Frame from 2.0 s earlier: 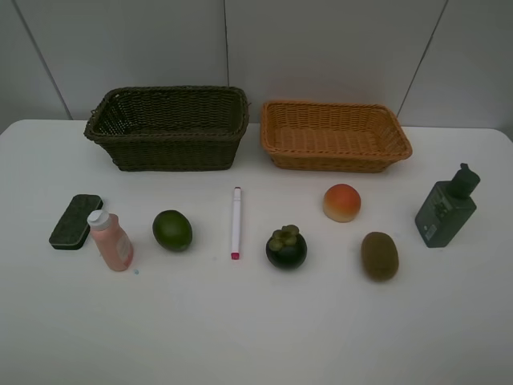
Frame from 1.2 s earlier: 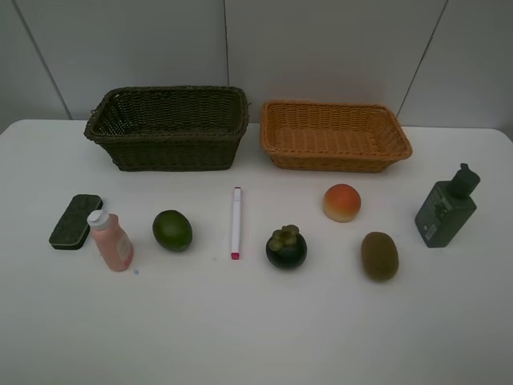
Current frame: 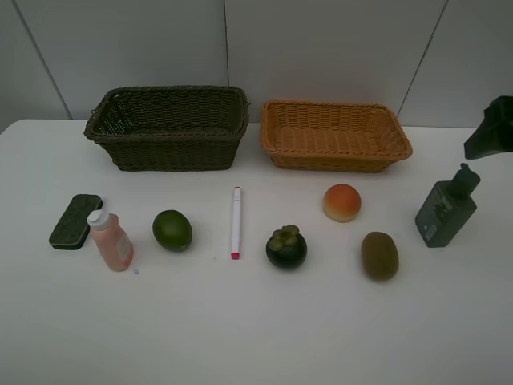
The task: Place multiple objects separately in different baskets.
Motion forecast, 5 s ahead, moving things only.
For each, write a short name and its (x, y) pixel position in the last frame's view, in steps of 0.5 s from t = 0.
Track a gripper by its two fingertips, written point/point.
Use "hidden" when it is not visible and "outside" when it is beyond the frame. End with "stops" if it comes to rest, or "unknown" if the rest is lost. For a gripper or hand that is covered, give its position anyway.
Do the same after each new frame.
dark green pump bottle: (446, 209) (446, 209) (446, 209) (446, 209) (446, 209) (441, 209) (441, 209) (441, 208) (446, 193) (451, 156) (393, 104)
black robot gripper: (467, 157)/(511, 160) (435, 173)/(499, 176) (419, 190)/(479, 192) (408, 204)/(465, 206) (407, 209)/(460, 210) (424, 209)/(446, 209) (428, 209)/(443, 209) (428, 208)/(444, 209) (434, 192)/(450, 193) (438, 152)/(455, 154) (379, 102)/(397, 104)

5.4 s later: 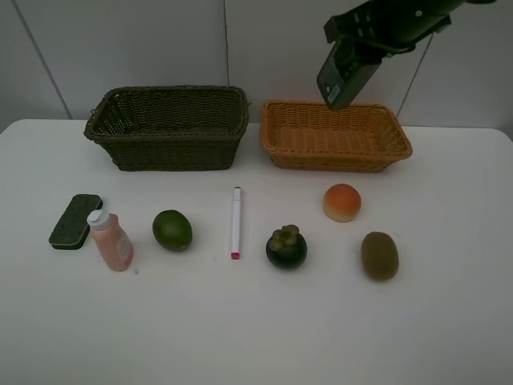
dark green pump bottle: (352, 67) (272, 70) (227, 77) (220, 103) (216, 117) (215, 119) (213, 119) (211, 119) stops
black robot gripper: (337, 67)/(355, 69) (260, 71)/(275, 74) (216, 75)/(230, 79) (209, 104)/(223, 108) (206, 119)/(220, 123) (205, 121)/(221, 126) (198, 117)/(222, 123) (189, 112)/(222, 118) (181, 104)/(223, 110) (191, 74)/(234, 68) (246, 69)/(291, 52)

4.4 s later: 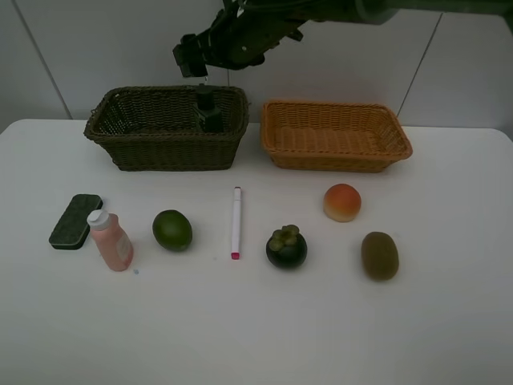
black robot gripper: (184, 75)/(228, 70) (240, 70)/(284, 54) (307, 109)/(353, 89) (362, 179)/(409, 156) (362, 203)/(413, 186) (361, 227)/(416, 216) (360, 249)/(418, 244) (351, 257)/(408, 254) (348, 262)/(400, 260) (351, 263)/(395, 262) (354, 264)/(391, 263)

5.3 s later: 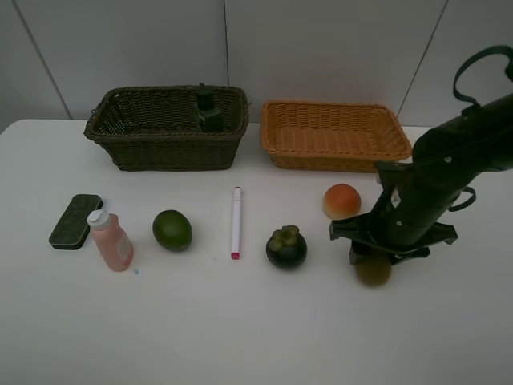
brown kiwi: (373, 262) (373, 258) (374, 210) (373, 175) (372, 141) (368, 124) (368, 122) (374, 122) (372, 129) (370, 135) (368, 140)
black robot gripper: (354, 264)/(391, 263) (354, 259)/(393, 259) (356, 209)/(394, 208) (357, 173)/(392, 174) (357, 138)/(389, 140) (353, 121)/(384, 125) (354, 119)/(384, 122) (359, 118)/(390, 121) (354, 120)/(390, 123) (349, 122)/(390, 124) (342, 127)/(388, 129)

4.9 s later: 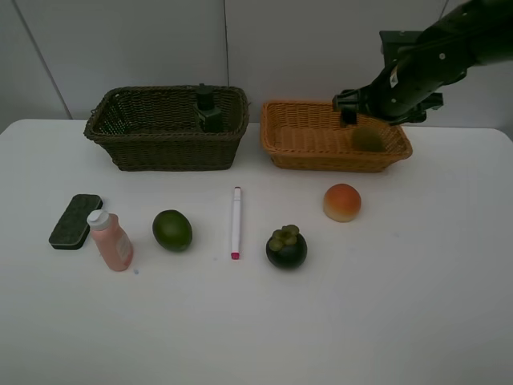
orange-red peach: (342, 203) (342, 203) (342, 203) (342, 203) (342, 203) (342, 203) (343, 204) (343, 203) (345, 187) (345, 159) (333, 111)
black robot gripper: (345, 124)/(390, 125) (326, 147)/(373, 148) (320, 182)/(368, 180) (317, 204)/(365, 201) (317, 211)/(364, 208) (319, 212)/(363, 209) (324, 213)/(362, 210) (326, 213)/(362, 210) (327, 195)/(364, 192) (327, 167)/(366, 163) (315, 117)/(354, 118)

